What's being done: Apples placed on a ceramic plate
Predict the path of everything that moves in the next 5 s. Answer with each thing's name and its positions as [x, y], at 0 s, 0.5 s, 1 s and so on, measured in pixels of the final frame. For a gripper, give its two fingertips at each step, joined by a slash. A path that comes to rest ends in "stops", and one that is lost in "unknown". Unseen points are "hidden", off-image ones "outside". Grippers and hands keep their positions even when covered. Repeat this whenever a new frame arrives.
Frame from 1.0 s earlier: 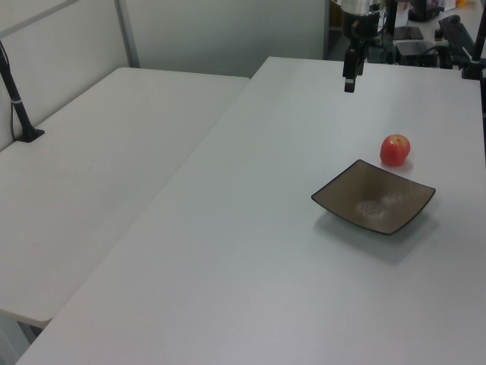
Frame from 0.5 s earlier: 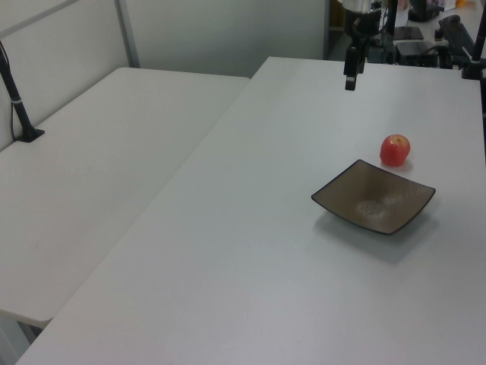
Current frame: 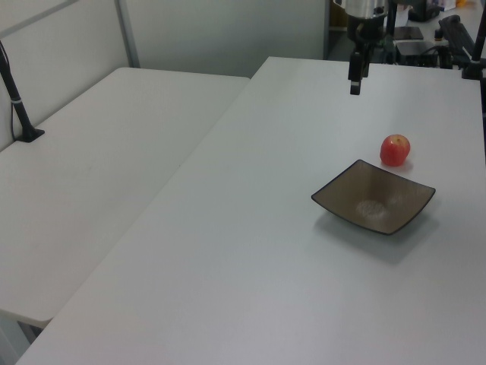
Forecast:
red apple: [395, 151] [395, 151] [395, 151] [395, 151] [395, 151] [384, 138] [371, 134] [369, 160] [375, 197] stops
gripper: [363, 78]/[355, 94] [380, 93]/[374, 112] [387, 118]/[384, 139] [388, 132]/[387, 153] [393, 142]/[394, 160] [389, 137]/[390, 154] [363, 114]/[358, 130] [367, 150]/[364, 169] [368, 151]/[364, 176] [364, 135]/[359, 159] [368, 86]/[355, 103]

